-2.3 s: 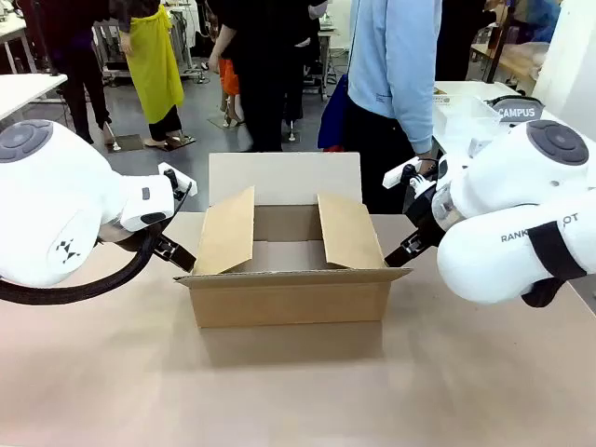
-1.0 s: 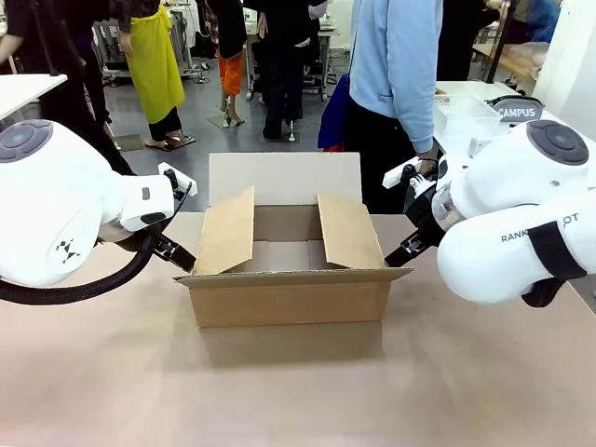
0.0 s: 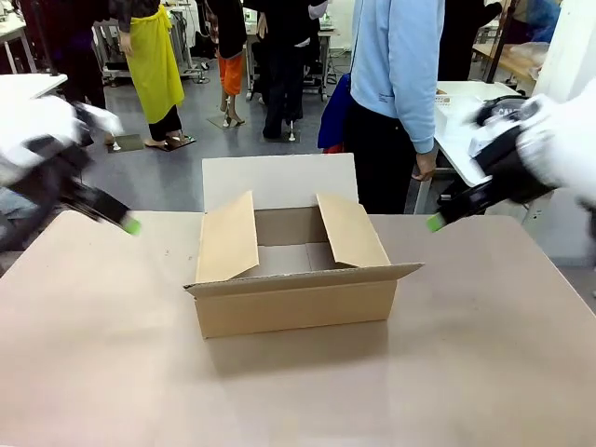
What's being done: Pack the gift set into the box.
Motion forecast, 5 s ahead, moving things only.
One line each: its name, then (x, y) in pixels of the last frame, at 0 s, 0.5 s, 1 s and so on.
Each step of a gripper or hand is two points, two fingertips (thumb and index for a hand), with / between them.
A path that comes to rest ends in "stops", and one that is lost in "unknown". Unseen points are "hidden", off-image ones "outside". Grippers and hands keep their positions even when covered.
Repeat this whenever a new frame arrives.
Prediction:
hand on the left: (413, 177)/(422, 180) (446, 153)/(449, 156) (479, 128)/(476, 133) (500, 127)/(494, 135) (500, 141)/(495, 152) (493, 128)/(492, 137) (485, 115)/(489, 122) outside outside (482, 99)/(481, 108) (479, 106)/(481, 114)
robot's left gripper: (142, 236)/(112, 220) outside outside outside (173, 176)/(134, 189) (198, 180)/(154, 194) (263, 191)/(214, 206) (283, 209)/(232, 218) (273, 209)/(224, 212) (271, 222)/(225, 220) (257, 233)/(210, 227)
robot's right gripper: (455, 217)/(424, 230) (579, 205)/(566, 171) outside outside (427, 178)/(398, 164) (412, 180)/(382, 172) (371, 191)/(372, 204) (343, 198)/(347, 215) (348, 191)/(352, 209) stops

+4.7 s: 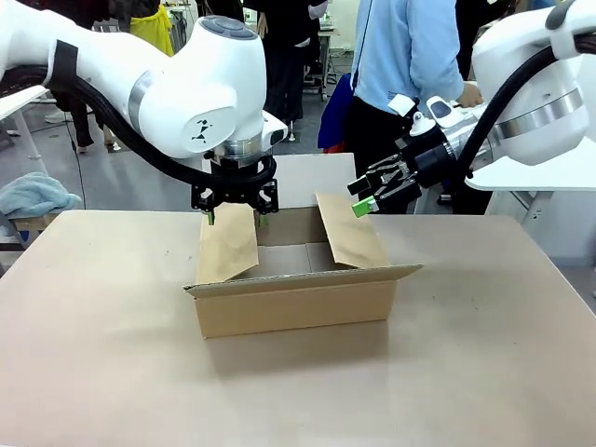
brown cardboard box: (294, 265) (294, 265) (294, 265) (294, 265) (294, 265) (294, 265) (294, 265) (294, 265) (294, 265) (302, 265) (310, 264)
hand on the left: (482, 99)/(481, 108) (477, 111)/(481, 118) (483, 95)/(486, 103) outside outside outside outside outside outside outside outside
robot's left gripper: (264, 225)/(218, 222) (255, 232)/(209, 227) (236, 207)/(186, 203) (179, 226)/(126, 226) (151, 247)/(101, 258) (154, 237)/(103, 247) stops
robot's right gripper: (348, 193)/(352, 210) (348, 193)/(352, 210) (348, 193)/(352, 211) (348, 193)/(352, 211) (348, 194)/(352, 211) (338, 200)/(341, 216) (328, 209)/(309, 228) (344, 213)/(304, 230) (325, 212)/(285, 230) (314, 230)/(271, 243) (337, 231)/(296, 247)

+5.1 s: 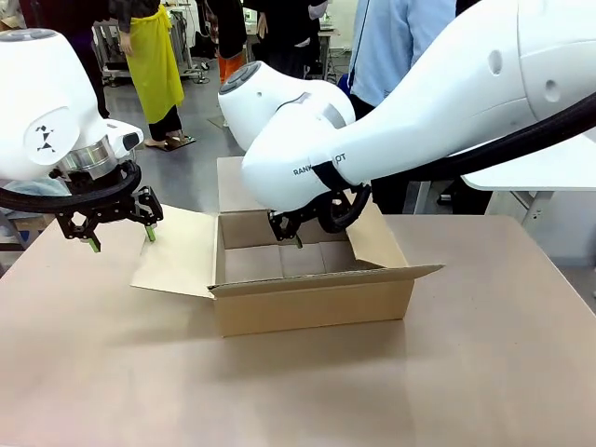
white plastic basket: hidden hidden hidden hidden hidden hidden hidden hidden hidden (378, 124) (349, 174)
grey CAMPUS pencil case: hidden hidden hidden hidden hidden hidden hidden hidden hidden (387, 115) (359, 170)
small white rectangular case: hidden hidden hidden hidden hidden hidden hidden hidden hidden (336, 119) (302, 172)
hand on the left: outside outside outside outside outside (453, 63)/(454, 75) (418, 102)/(413, 126) (389, 98)/(385, 123) (360, 94)/(356, 121) (331, 100)/(325, 129) (303, 149)/(286, 180)
robot's right gripper: (340, 228)/(299, 244) (352, 206)/(309, 223) (386, 201)/(343, 220) (442, 192)/(395, 210) (475, 229)/(424, 236) (476, 257)/(427, 256) stops

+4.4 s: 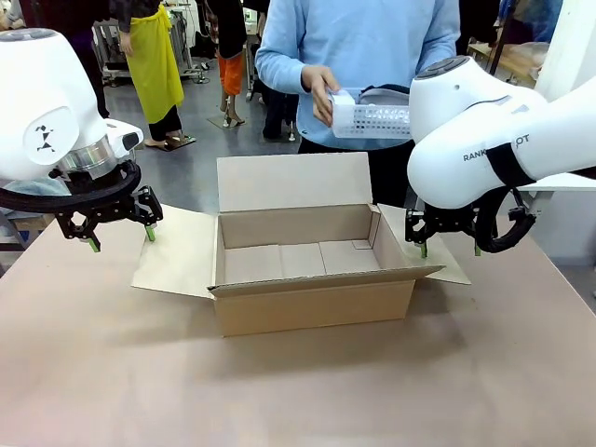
white plastic basket: (384, 115) (355, 164) (326, 214) (303, 253) stops
grey CAMPUS pencil case: (393, 104) (365, 159) (337, 213) (315, 257) stops
small white rectangular case: (343, 108) (308, 162) (274, 215) (247, 258) (247, 258) (247, 258) (247, 258) (247, 258) (247, 258) (247, 258) hidden
hand on the left: (337, 90)/(332, 119) (309, 139)/(294, 170) (280, 187)/(255, 220) (257, 226)/(224, 261) outside outside outside outside (173, 165)/(192, 174) (229, 196)/(233, 228) (234, 221)/(240, 256)
hand on the right: outside outside outside (364, 212)/(372, 241) (369, 208)/(376, 226) (374, 203)/(380, 212) (391, 198)/(397, 206) (411, 192)/(418, 203) (471, 210)/(460, 222) (426, 174)/(413, 204) (374, 185)/(358, 212)
robot's left gripper: (152, 238)/(101, 248) (152, 238)/(101, 248) (152, 238)/(101, 248) (152, 238)/(101, 248) (152, 238)/(101, 248) (137, 190)/(88, 211) (56, 134)/(46, 189) (37, 146)/(46, 206) (32, 137)/(38, 198) stops
robot's right gripper: (475, 255)/(426, 255) (475, 255)/(426, 255) (475, 255)/(426, 255) (475, 255)/(426, 255) (475, 255)/(426, 255) (474, 221)/(423, 215) (528, 203)/(496, 169) (550, 229)/(557, 179) (559, 219)/(562, 169) stops

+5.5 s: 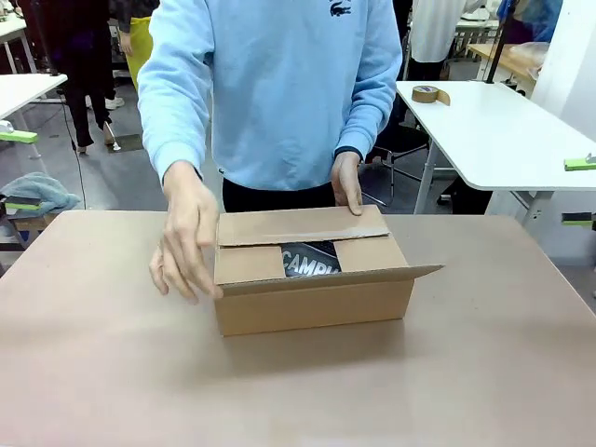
brown cardboard box: (313, 269) (313, 270) (304, 293) (295, 288) stops
hand on the left: (207, 244)/(220, 297) (263, 270)/(263, 312) (245, 233)/(202, 250) (262, 222)/(228, 243) stops
hand on the right: (358, 213)/(343, 210) (315, 215)/(327, 216) (346, 258)/(363, 264) (347, 268)/(368, 284) (346, 266)/(368, 282) (339, 246)/(362, 264) (333, 225)/(357, 246) stops
robot's left gripper: (33, 140)/(39, 200) (33, 140)/(39, 200) (33, 140)/(39, 200) (33, 140)/(39, 200) (33, 140)/(39, 200) (201, 168)/(187, 203) (224, 176)/(209, 202) (235, 205)/(233, 208) (244, 212)/(249, 180) (252, 265)/(258, 225) (254, 286)/(264, 247)
robot's right gripper: (560, 218)/(563, 167) (560, 218)/(563, 167) (560, 218)/(563, 167) (560, 218)/(563, 167) (557, 219)/(560, 168) (399, 216)/(378, 190) (382, 227)/(362, 214) (340, 226)/(340, 240) (325, 229)/(339, 257) (319, 242)/(323, 267) (316, 251)/(321, 275)

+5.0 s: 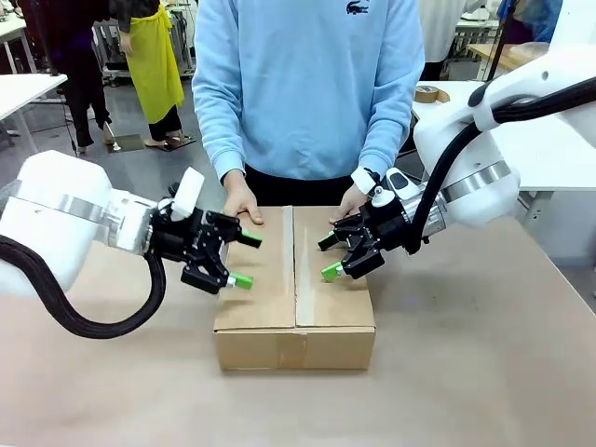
brown tape roll: (426, 94) (426, 94) (426, 94) (426, 94) (426, 94) (426, 94) (437, 83) (372, 115) (331, 131) (316, 135) (304, 152)
hand on the left: (263, 223)/(228, 244) (263, 223)/(228, 244) (260, 205)/(230, 225) (284, 204)/(268, 214) outside (389, 156)/(380, 166) (411, 121)/(402, 132) (369, 133)/(361, 146) (310, 119)/(302, 128) (292, 102)/(282, 111) (297, 240)/(291, 278)
hand on the right: (332, 222)/(356, 242) (332, 222)/(356, 242) (336, 205)/(354, 219) (356, 196)/(363, 206) (394, 151)/(404, 155) (406, 94)/(419, 89) (435, 76)/(450, 67) (374, 97)/(390, 105) (326, 106)/(343, 129) (317, 104)/(326, 132) (303, 127)/(315, 147)
robot's left gripper: (254, 286)/(264, 247) (260, 298)/(269, 262) stops

